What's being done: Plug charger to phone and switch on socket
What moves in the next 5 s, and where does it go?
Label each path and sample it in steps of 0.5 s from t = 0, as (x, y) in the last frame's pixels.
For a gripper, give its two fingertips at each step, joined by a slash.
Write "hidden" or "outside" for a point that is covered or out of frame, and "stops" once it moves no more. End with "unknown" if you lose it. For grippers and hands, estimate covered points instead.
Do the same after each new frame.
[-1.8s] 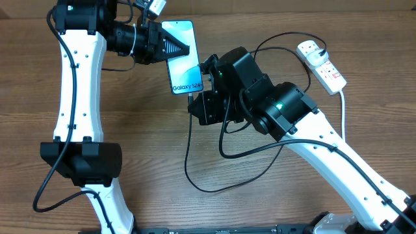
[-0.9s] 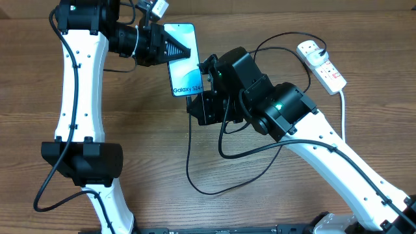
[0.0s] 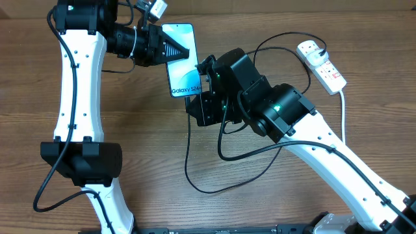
Galaxy smartphone with blue screen: (182, 60) (183, 62) (176, 63) (182, 72) (202, 85) (213, 90) (213, 92) (212, 94) stops
black charger cable: (251, 110) (251, 110) (250, 110) (250, 113) (253, 117) stops
robot's left gripper: (187, 55)/(187, 55) (187, 56)/(187, 56) (178, 56)/(178, 56) (177, 67)/(177, 67) (211, 83)/(211, 83) (217, 87)/(217, 86) (215, 88)/(217, 88) (206, 90)/(216, 89) (191, 91)/(216, 89) (167, 61)/(197, 60) (156, 57)/(191, 59)
robot's right gripper: (191, 108)/(191, 108) (179, 105)/(199, 100) (177, 110)/(207, 103) (239, 82)/(271, 91) (279, 71)/(310, 86) (279, 72)/(310, 87) (278, 71)/(310, 86) (278, 71)/(310, 87) (279, 70)/(310, 85) (298, 64)/(328, 81) (347, 45)/(372, 65)

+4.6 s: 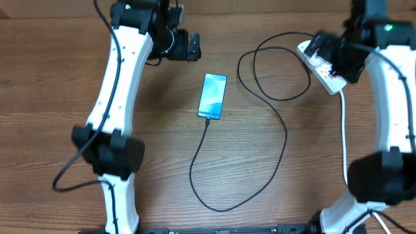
robot's left gripper: (165, 54)/(198, 54) (156, 57)/(190, 59) stops
robot's right gripper: (311, 50)/(340, 67) (344, 48)/(369, 67) (338, 55)/(361, 72) (333, 62)/(356, 78) (331, 62)/(354, 79) (329, 62)/(353, 78) (327, 64)/(351, 80) (330, 60)/(353, 77) (332, 57)/(354, 74) (332, 60)/(354, 77) (331, 61)/(353, 79)

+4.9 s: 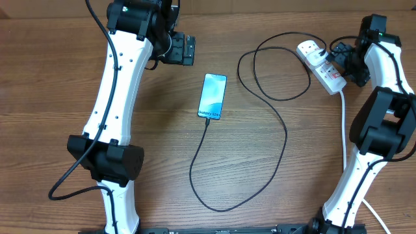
robot's right gripper: (331, 61)/(353, 78) (330, 63)/(352, 80) (328, 63)/(350, 81) (326, 64)/(348, 82) (340, 56)/(362, 74) (340, 59)/(361, 78) (364, 47)/(391, 74) (342, 72)/(381, 96) (336, 122)/(374, 145) (333, 122)/(370, 145) (326, 126)/(361, 144)

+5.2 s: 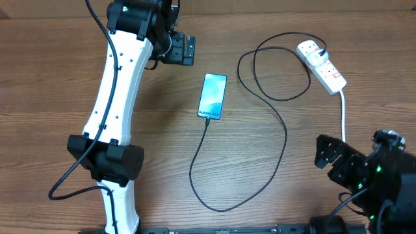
robot's left gripper: (155, 57)/(190, 59) (155, 57)/(190, 59) (155, 57)/(190, 59) (155, 57)/(190, 59) (155, 57)/(190, 59) (155, 57)/(190, 59) (155, 57)/(190, 59) (155, 57)/(190, 59) (150, 60)/(185, 62) (143, 64)/(178, 67) (116, 92)/(155, 96)
robot's right gripper: (320, 139)/(352, 156) (304, 132)/(333, 135) (295, 130)/(328, 126) (293, 131)/(328, 126) (295, 132)/(330, 128) stops

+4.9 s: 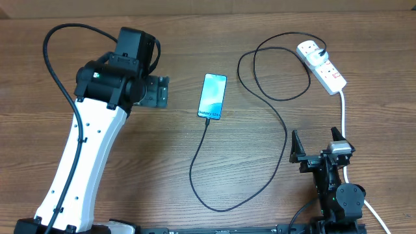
robot's left gripper: (118, 90)/(157, 94) (126, 87)/(161, 92) (115, 110)/(152, 116) (126, 105)/(162, 117) (130, 116)/(165, 129) (120, 127)/(156, 134) (114, 134)/(149, 136) (104, 139)/(139, 136) stops

